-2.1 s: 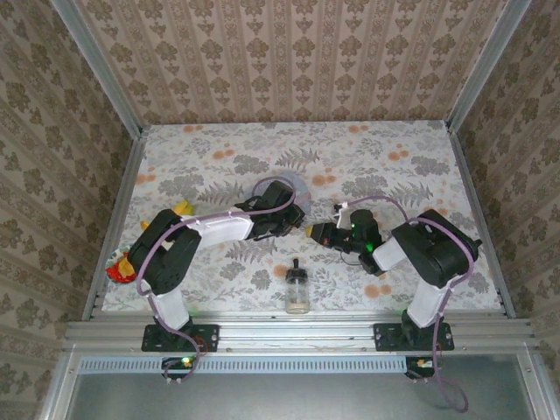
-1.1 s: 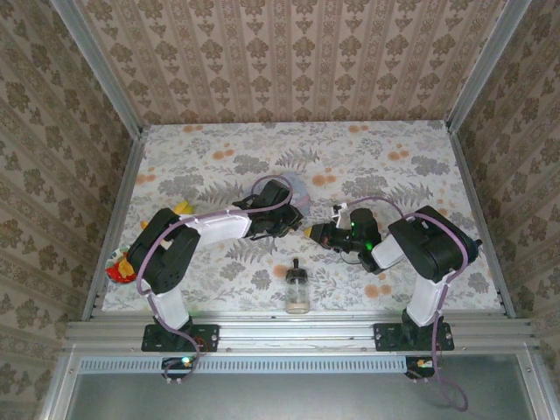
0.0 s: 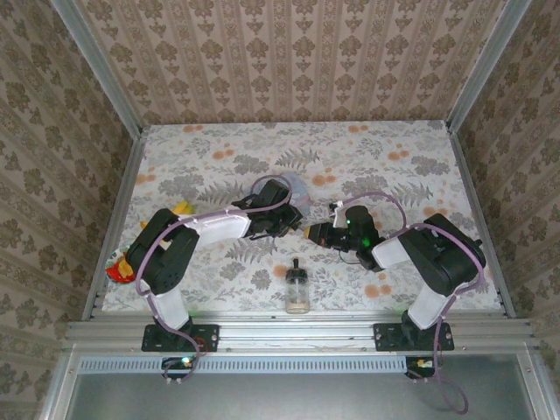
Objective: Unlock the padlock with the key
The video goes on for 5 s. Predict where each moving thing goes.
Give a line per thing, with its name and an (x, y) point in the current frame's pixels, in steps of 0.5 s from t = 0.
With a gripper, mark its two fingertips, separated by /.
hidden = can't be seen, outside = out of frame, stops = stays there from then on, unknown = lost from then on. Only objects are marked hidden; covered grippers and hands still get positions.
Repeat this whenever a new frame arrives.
robot's right gripper: (306, 231)/(306, 231) (307, 232)/(307, 232) (307, 229)/(307, 229) (308, 226)/(308, 226) (306, 225)/(306, 225) (306, 224)/(307, 225) (306, 224)/(306, 224) (305, 224)/(306, 224) (308, 229)/(316, 230) (317, 230)/(328, 231) (323, 232)/(332, 233)

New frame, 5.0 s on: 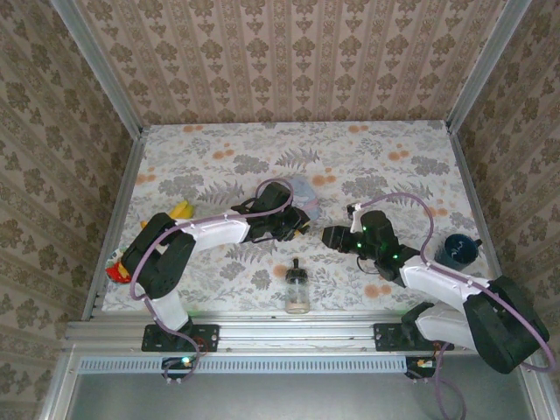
robot's right gripper: (323, 232)/(332, 233) (318, 235)/(324, 235) (310, 234)/(314, 234) (307, 235)/(307, 235) (304, 235)/(304, 235) (303, 234)/(303, 234) (302, 234)/(305, 235) (308, 232)/(316, 231) (312, 229)/(320, 228) (309, 232)/(313, 232) (308, 232)/(308, 232)

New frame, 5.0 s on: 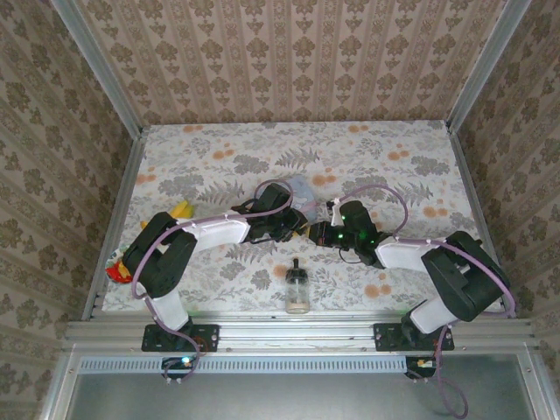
robot's right gripper: (308, 232)/(308, 232) (305, 230)/(305, 230) (303, 228)/(303, 229) (308, 225)/(311, 231) (317, 226)/(325, 227) (311, 236)/(319, 234) (307, 238)/(316, 234) (304, 235)/(312, 230) (303, 231)/(305, 231) (305, 229)/(306, 229) (302, 226)/(302, 226)

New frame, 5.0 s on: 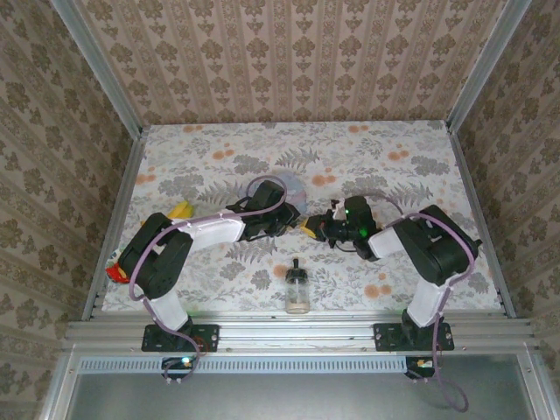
small padlock: (293, 220) (293, 215) (292, 215) (288, 214) (283, 215) (283, 214) (283, 214) (283, 214) (283, 214) (281, 211) (280, 210)
small silver key: (301, 223) (301, 219) (302, 219) (296, 218) (291, 220) (290, 222) (290, 222) (290, 222) hidden hidden hidden
light blue pouch with pink zipper: (277, 194) (270, 191) (266, 189) stops
robot's left gripper: (292, 222)/(298, 217) (294, 224)/(305, 212) (297, 226)/(316, 206) (262, 200)/(282, 189) (262, 206)/(288, 194) (237, 203)/(264, 190) (212, 199)/(241, 187) (215, 198)/(244, 189) (221, 201)/(250, 194) (223, 204)/(251, 197) (223, 206)/(252, 199)
robot's right gripper: (302, 226)/(302, 226) (300, 218)/(300, 218) (300, 216)/(300, 216) (297, 216)/(297, 216) (296, 214)/(297, 222) (300, 208)/(307, 217) (307, 214)/(322, 215) (302, 211)/(317, 208) (294, 214)/(308, 209) (282, 223)/(294, 216) (284, 220)/(292, 216)

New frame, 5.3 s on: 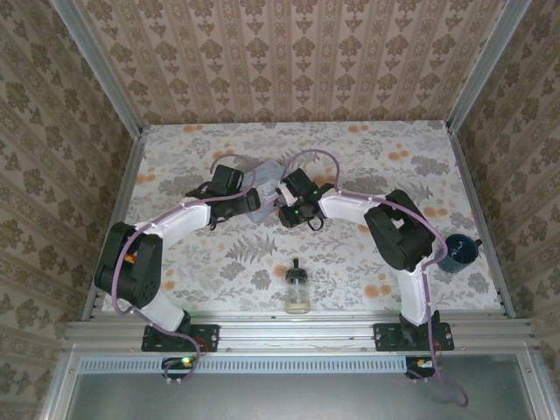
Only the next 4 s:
small padlock: (281, 209) (287, 212) (291, 213) (292, 213) stops
light blue pouch with pink zipper: (265, 191) (273, 195) (278, 196) stops
robot's left gripper: (224, 207)/(252, 200) (227, 207)/(256, 201) (245, 203)/(275, 202) stops
robot's right gripper: (286, 219)/(291, 216) (290, 223)/(293, 222) (300, 228)/(302, 228) (299, 226)/(301, 226) (298, 225)/(300, 225) (296, 221)/(298, 221) (297, 219)/(298, 220) (296, 217)/(297, 218) (297, 214)/(298, 215)

